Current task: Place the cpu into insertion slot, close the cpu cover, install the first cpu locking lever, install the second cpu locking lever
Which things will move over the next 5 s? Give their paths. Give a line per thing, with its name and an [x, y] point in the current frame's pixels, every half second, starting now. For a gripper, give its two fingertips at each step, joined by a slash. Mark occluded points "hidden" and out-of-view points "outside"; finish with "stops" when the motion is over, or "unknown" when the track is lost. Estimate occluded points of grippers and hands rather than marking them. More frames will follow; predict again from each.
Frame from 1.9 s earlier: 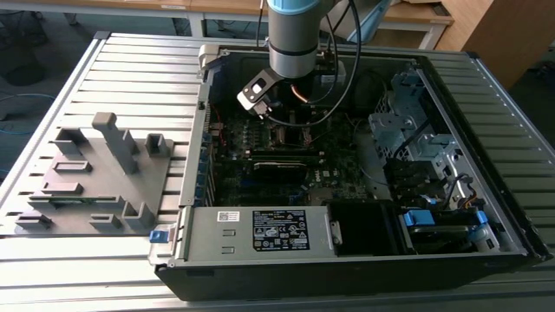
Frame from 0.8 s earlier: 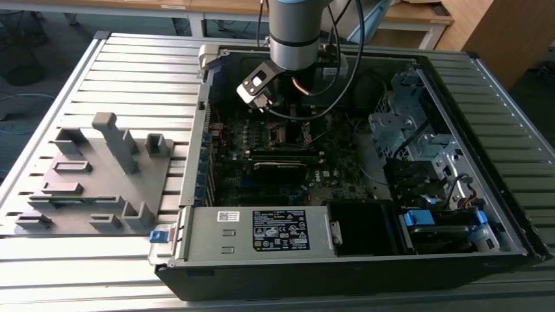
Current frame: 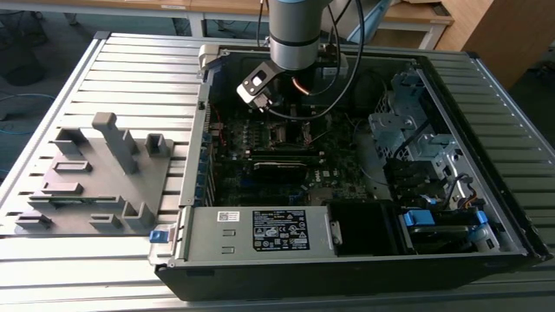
gripper: [292, 140]/[290, 122] [292, 139]/[290, 123] [291, 135]/[291, 128] [291, 132]/[291, 131] stops

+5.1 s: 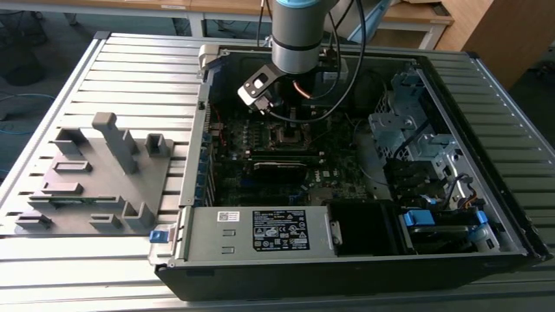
gripper: [289, 134]/[289, 134] [289, 135]/[289, 134] [289, 134]/[289, 134] [290, 130]/[290, 130] [291, 126]/[291, 126] [292, 120]/[292, 120] [292, 115]/[292, 115] stops

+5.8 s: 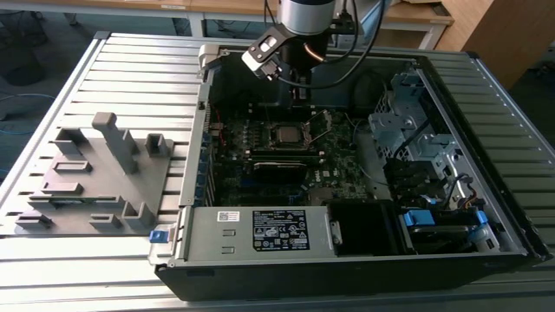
gripper: [296, 113]/[296, 112] [298, 112]/[298, 112] [301, 112]/[301, 112] [304, 112]/[304, 112] [308, 112]/[308, 112] [311, 112]/[311, 112] [313, 112]/[313, 112] [313, 112]/[313, 112] [314, 112]/[314, 112] [316, 112]/[316, 112] [318, 112]/[318, 112]

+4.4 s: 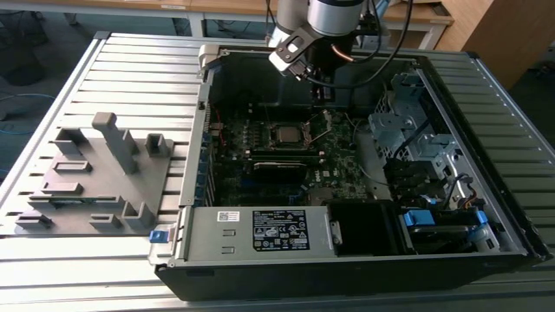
gripper: [315, 112]/[315, 112] [318, 112]/[318, 112] [320, 112]/[320, 112] [321, 112]/[321, 112] [323, 112]/[323, 112] [324, 112]/[324, 112] [324, 112]/[324, 112] [325, 112]/[325, 112] [330, 112]/[330, 112] [335, 111]/[335, 111] [339, 112]/[339, 111]

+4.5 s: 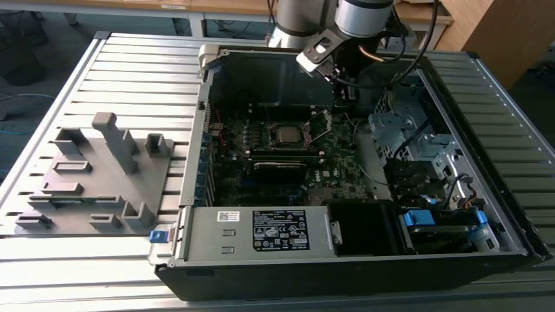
metal CPU socket cover: [318, 127] [318, 127] [318, 127] [318, 127] [318, 127] [318, 127] [318, 126] [315, 125] [311, 124] [305, 123] [289, 134]
gripper: [335, 111]/[335, 111] [339, 112]/[339, 111] [339, 114]/[339, 114] [338, 116]/[338, 116] [338, 118]/[338, 117] [337, 118]/[337, 118] [335, 118]/[335, 118] [329, 118]/[329, 118] [322, 118]/[322, 118] [315, 117]/[315, 117] [308, 117]/[308, 117]

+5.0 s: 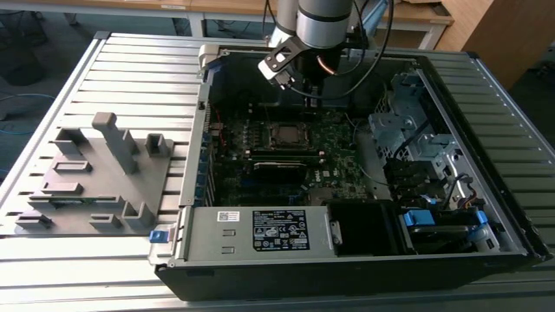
gripper: [308, 117]/[308, 117] [306, 117]/[306, 117] [305, 117]/[305, 117] [301, 118]/[301, 118] [301, 118]/[301, 118] [300, 119]/[300, 119] [298, 121]/[298, 121] [297, 122]/[297, 122] [294, 123]/[294, 123] stops

